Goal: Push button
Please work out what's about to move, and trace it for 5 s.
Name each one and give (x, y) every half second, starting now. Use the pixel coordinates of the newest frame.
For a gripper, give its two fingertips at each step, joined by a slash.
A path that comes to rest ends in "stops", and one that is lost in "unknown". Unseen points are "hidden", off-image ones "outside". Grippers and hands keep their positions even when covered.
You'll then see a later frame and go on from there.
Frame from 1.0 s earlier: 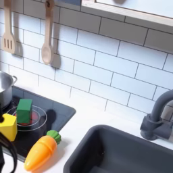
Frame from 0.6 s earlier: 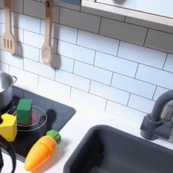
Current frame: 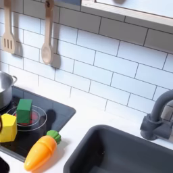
black robot gripper: outside (9, 125)/(5, 130) (7, 85)/(4, 91) outside outside outside outside outside outside outside outside

